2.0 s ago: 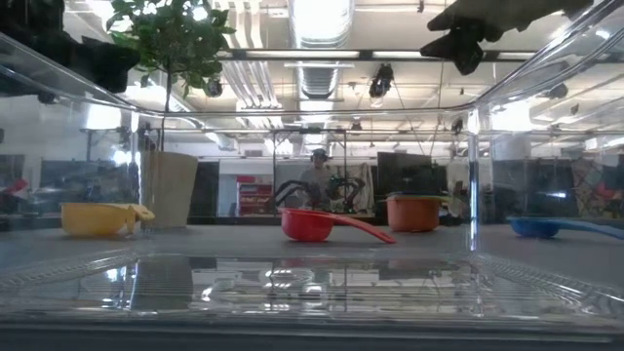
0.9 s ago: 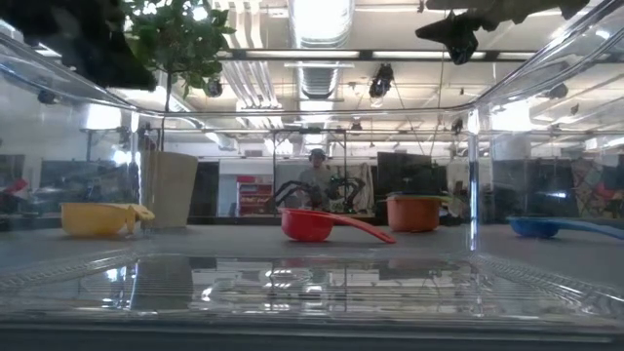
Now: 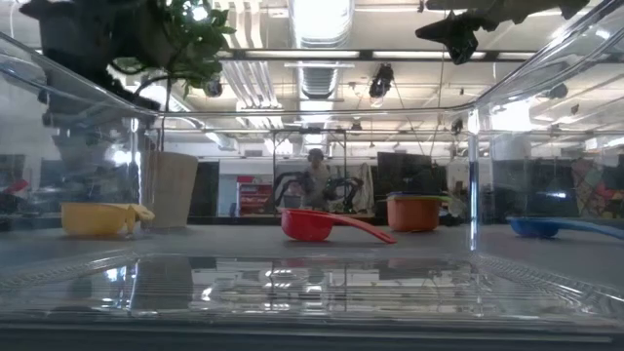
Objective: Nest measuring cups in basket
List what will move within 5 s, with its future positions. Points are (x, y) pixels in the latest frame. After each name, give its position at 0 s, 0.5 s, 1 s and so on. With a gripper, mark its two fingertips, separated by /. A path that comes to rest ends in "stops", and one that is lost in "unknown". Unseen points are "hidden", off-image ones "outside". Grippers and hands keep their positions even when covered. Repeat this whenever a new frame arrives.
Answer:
yellow measuring cup: (101, 218) (89, 218) (137, 170) (240, 103) (280, 115) (294, 117) (294, 116) (293, 115) (294, 115) (297, 114) (322, 106)
robot's left gripper: (84, 194)/(87, 200) (76, 222)/(79, 225) (156, 155)/(157, 155) (250, 104)/(250, 104) (292, 116)/(292, 116) (305, 116)/(305, 116) (304, 116)/(304, 116) (305, 115)/(305, 115) (304, 116)/(304, 116) (294, 108)/(306, 104) (274, 57)/(287, 51)
robot's right gripper: (425, 9)/(416, 35) (425, 10)/(416, 35) (426, 10)/(416, 34) (399, 61)/(391, 75) (365, 78)/(360, 89) (331, 101)/(332, 107) (322, 113)/(322, 116) (326, 115)/(326, 117) (327, 116)/(326, 117) (327, 116)/(327, 118) (349, 108)/(348, 110)

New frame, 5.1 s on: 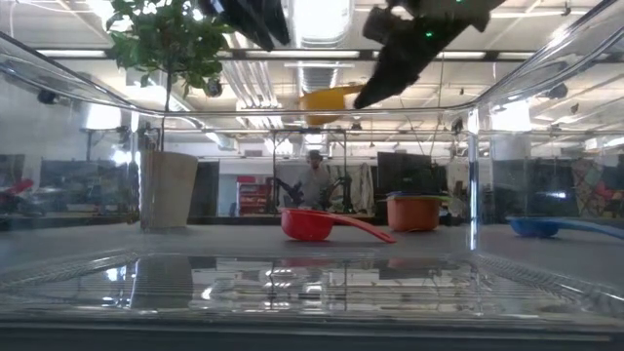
yellow measuring cup: (329, 104) (393, 131) (408, 162) (416, 185) (416, 192) stops
robot's left gripper: (271, 50)/(284, 42) (280, 31)/(290, 9) (281, 39)/(290, 14) (282, 38)/(290, 13) (278, 34)/(285, 8) (264, 32)/(263, 1) (185, 87)/(180, 50) outside outside outside outside
robot's right gripper: (359, 105)/(358, 108) (417, 131)/(418, 133) (431, 158)/(434, 159) (435, 181)/(438, 182) (435, 163)/(440, 168) (418, 112)/(420, 125) (413, 65)/(408, 83) (423, 61)/(413, 80) stops

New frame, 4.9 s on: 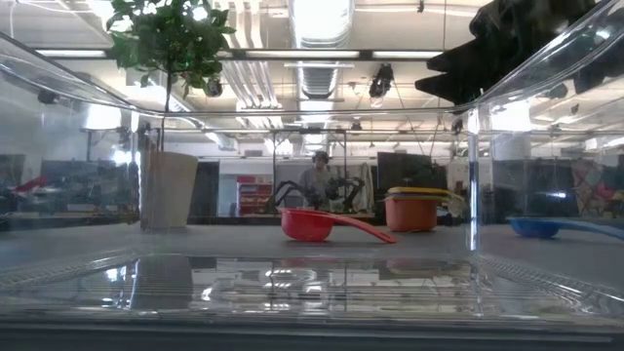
teal measuring cup: hidden hidden hidden (175, 94) (251, 114) (267, 116) (277, 112) (278, 118) (280, 125) stops
robot's left gripper: outside outside outside (158, 109)/(158, 109) (236, 121)/(236, 121) (253, 124)/(253, 124) (263, 123)/(263, 123) (264, 129)/(264, 129) stops
robot's right gripper: (425, 66)/(415, 85) (425, 63)/(415, 83) (402, 48)/(393, 67) (366, 61)/(354, 74) (322, 84)/(313, 93) (310, 97)/(300, 104) (310, 102)/(300, 109) (309, 99)/(301, 107) (312, 106)/(305, 113) (312, 112)/(306, 116) (315, 118)/(310, 120)

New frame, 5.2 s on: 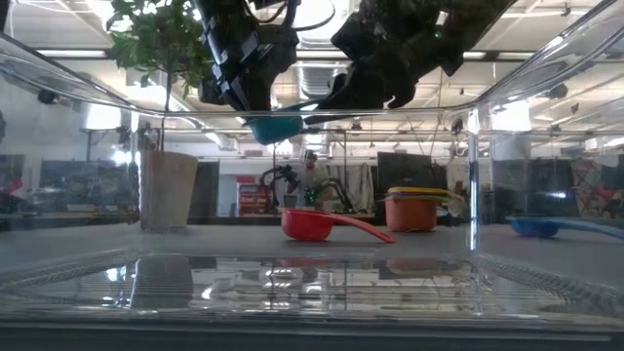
teal measuring cup: (280, 124) (280, 122) (280, 128) (281, 138) (283, 137) (284, 137) (286, 135) (287, 135) (287, 134) (299, 172) (295, 205)
robot's left gripper: (266, 133)/(266, 133) (266, 133)/(266, 133) (268, 137)/(268, 137) (269, 149)/(269, 149) (273, 146)/(273, 146) (274, 146)/(274, 146) (276, 145)/(276, 145) (276, 145)/(276, 145) (276, 145)/(278, 144) (271, 132)/(278, 126) (260, 117)/(266, 111)
robot's right gripper: (316, 119)/(309, 121) (315, 114)/(307, 117) (312, 108)/(305, 114) (312, 105)/(305, 113) (318, 112)/(309, 120) (322, 118)/(312, 126) (324, 118)/(312, 128) (321, 126)/(314, 129) (320, 127)/(316, 128) (329, 138)/(327, 139) (355, 135)/(354, 136)

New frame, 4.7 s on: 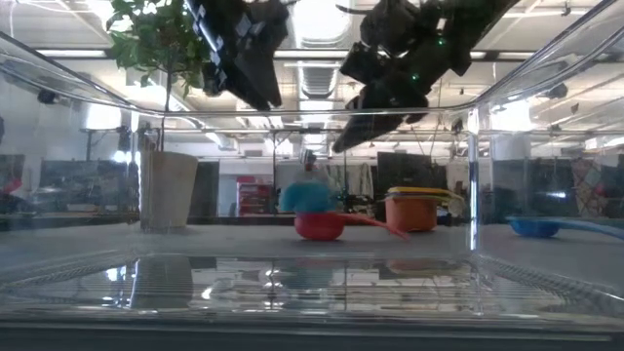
teal measuring cup: (305, 198) (288, 210) (287, 212) (287, 222) (293, 226) (295, 226) (296, 226) (297, 214) (312, 150) (331, 45) (348, 23)
red measuring cup: (331, 225) (328, 224) (332, 225) (352, 226) (366, 229) stops
robot's left gripper: (269, 113)/(277, 105) (251, 148)/(257, 142) (252, 186)/(259, 185) (260, 224)/(263, 233) (263, 221)/(266, 229) (291, 202)/(298, 200) (302, 223)/(312, 224) (308, 235)/(316, 237) (324, 156)/(334, 147) (340, 45)/(348, 21) (356, 20)/outside
robot's right gripper: (339, 148)/(337, 148) (369, 116)/(368, 117) (394, 110)/(390, 113) (395, 116)/(389, 120) (395, 115)/(389, 120) (395, 115)/(389, 120) (395, 116)/(389, 120) (396, 117)/(389, 121) (395, 115)/(388, 119) (382, 70)/(372, 83) (345, 61)/(339, 85)

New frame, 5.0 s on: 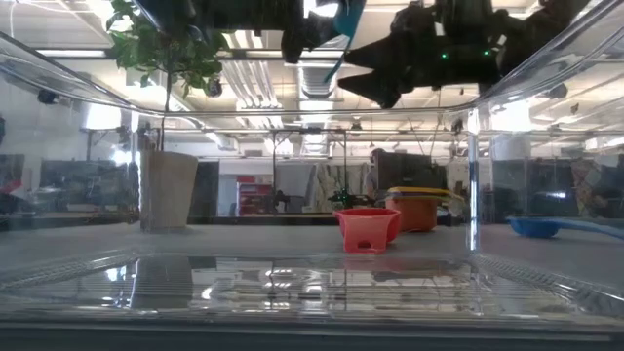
teal measuring cup: (348, 23) (351, 25) (353, 29) (383, 78) (411, 136) (419, 176) (417, 189) stops
robot's left gripper: (356, 20)/outside (360, 22)/outside (359, 25)/outside (337, 52)/(350, 21) (315, 86)/(331, 59) (314, 89)/(328, 62) (313, 90)/(327, 62) (302, 108)/(315, 79) (312, 159)/(331, 137) (344, 210)/(364, 204) (355, 226)/(362, 224)
robot's right gripper: (345, 61)/(339, 85) (331, 47)/(326, 70) (331, 59)/(328, 69) (370, 108)/(370, 113) (445, 163)/(447, 164) (447, 190)/(449, 191) (443, 171)/(445, 175) (491, 153)/(495, 162) (480, 132)/(482, 144) (477, 118)/(477, 131) (476, 113)/(476, 126)

